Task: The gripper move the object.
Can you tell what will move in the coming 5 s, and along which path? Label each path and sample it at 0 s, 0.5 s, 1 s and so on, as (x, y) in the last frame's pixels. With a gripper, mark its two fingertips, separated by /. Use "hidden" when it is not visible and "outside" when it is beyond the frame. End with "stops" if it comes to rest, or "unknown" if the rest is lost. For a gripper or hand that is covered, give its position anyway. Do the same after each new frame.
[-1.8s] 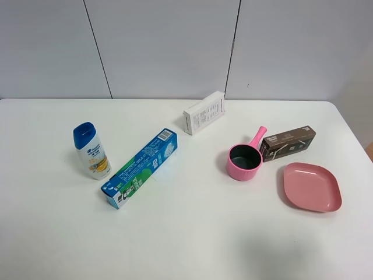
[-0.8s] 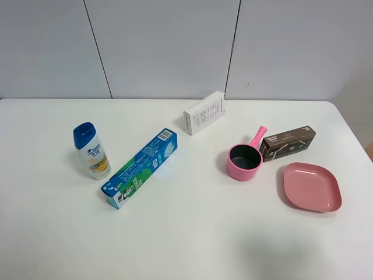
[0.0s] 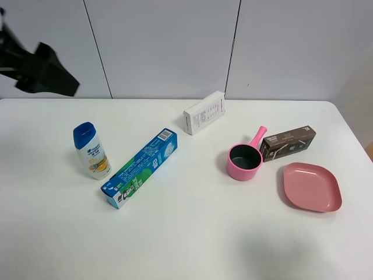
white cardboard box with printed text: (205, 113) (205, 113) (205, 113) (205, 113) (205, 113) (205, 113) (205, 113) (205, 113) (204, 112) (190, 100) (142, 62)
black robot gripper: (73, 96)/(79, 85) (177, 112)/(184, 103) (245, 124)/(250, 117) (268, 131)/(272, 125) (259, 119)/(261, 113) (233, 101)/(226, 93) (223, 105)/(206, 94) (218, 117)/(197, 102) (210, 119)/(194, 106) (192, 105)/(183, 96) (145, 68)/(133, 58)

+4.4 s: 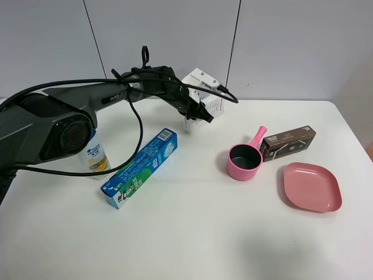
white cardboard box with printed text: (204, 110) (155, 73) (97, 49) (26, 80) (40, 141) (54, 161) (54, 171) (55, 179) (53, 182) stops
black robot gripper: (206, 115)/(197, 107) (158, 78)/(147, 69) (101, 55)/(87, 45) (33, 85)/(17, 75) (49, 145)/(34, 137) (61, 167)/(47, 160) (60, 177)/(47, 170) (62, 184)/(48, 178) (68, 187)/(43, 176) (49, 148)/(20, 134) (26, 107)/(0, 93)

